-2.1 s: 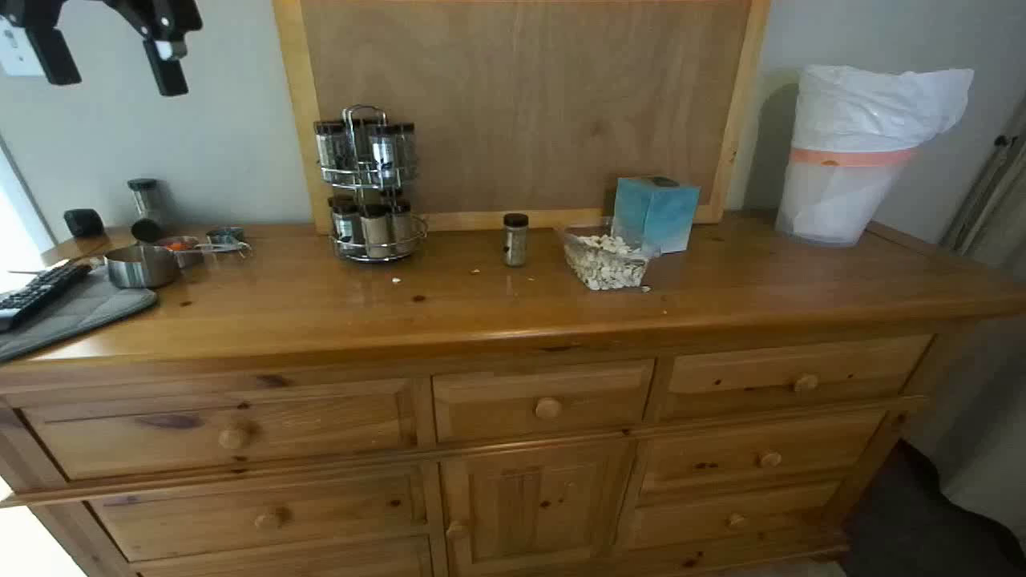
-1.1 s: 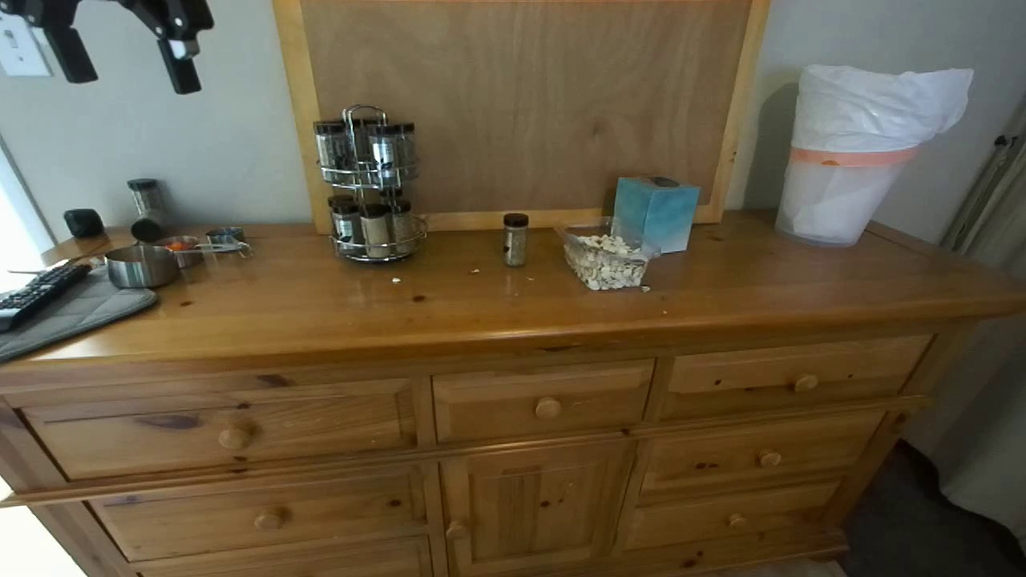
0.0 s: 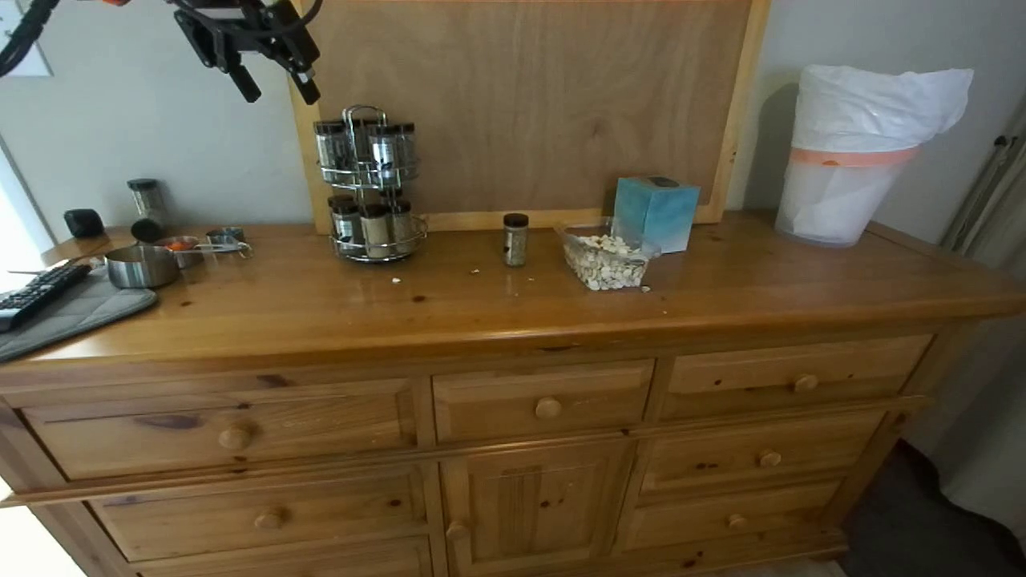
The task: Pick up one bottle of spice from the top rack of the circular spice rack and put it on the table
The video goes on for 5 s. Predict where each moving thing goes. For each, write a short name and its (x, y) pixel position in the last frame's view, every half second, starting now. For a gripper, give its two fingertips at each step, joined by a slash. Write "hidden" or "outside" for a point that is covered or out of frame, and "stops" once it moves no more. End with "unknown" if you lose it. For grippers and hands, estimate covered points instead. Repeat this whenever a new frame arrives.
gripper: (314, 99)/(260, 98) (319, 99)/(268, 94) (320, 121)/(274, 112) (321, 119)/(275, 111) (321, 125)/(276, 116) (333, 146)/(290, 137) (338, 149)/(296, 140) (341, 152)/(301, 143) (348, 156)/(318, 149) stops

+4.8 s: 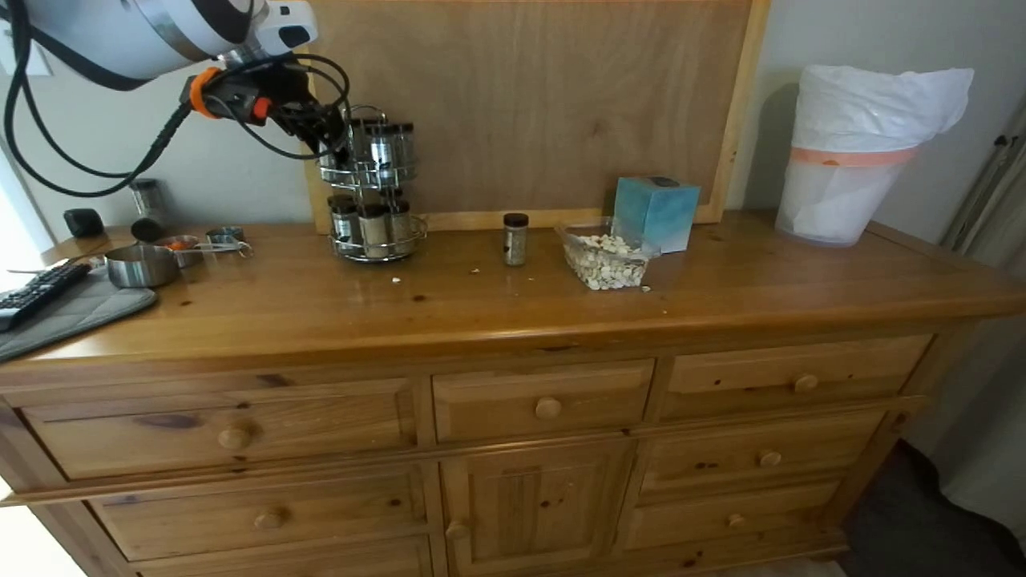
spice bottle with black cap: (330, 151) (324, 140) (317, 130) (274, 135) (271, 170) (271, 184) (270, 198) (268, 211) (273, 219) (279, 227) (281, 233)
gripper: (343, 158)/(324, 154) (341, 145)/(322, 142) (330, 127)/(310, 124) (284, 136)/(262, 135) (284, 172)/(260, 172) (285, 191)/(260, 191) (274, 199)/(249, 198) (281, 215)/(256, 215) (291, 227)/(267, 227) (293, 233)/(268, 234) (296, 234)/(262, 234)

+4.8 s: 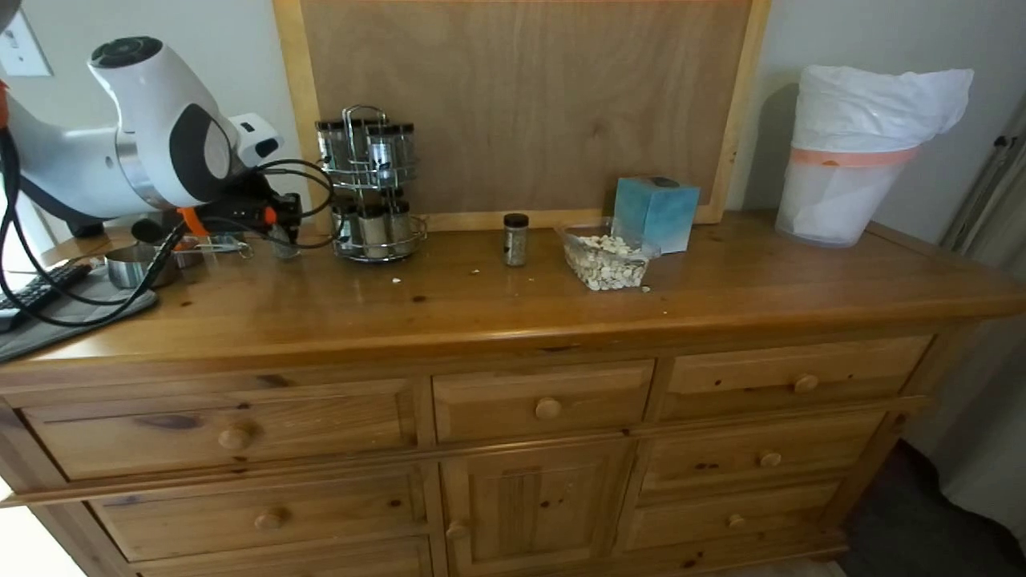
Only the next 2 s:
gripper: (293, 234)/(268, 235) (296, 232)/(247, 232) (253, 235)/(202, 227) (214, 212)/(172, 203) (182, 149)/(144, 163)

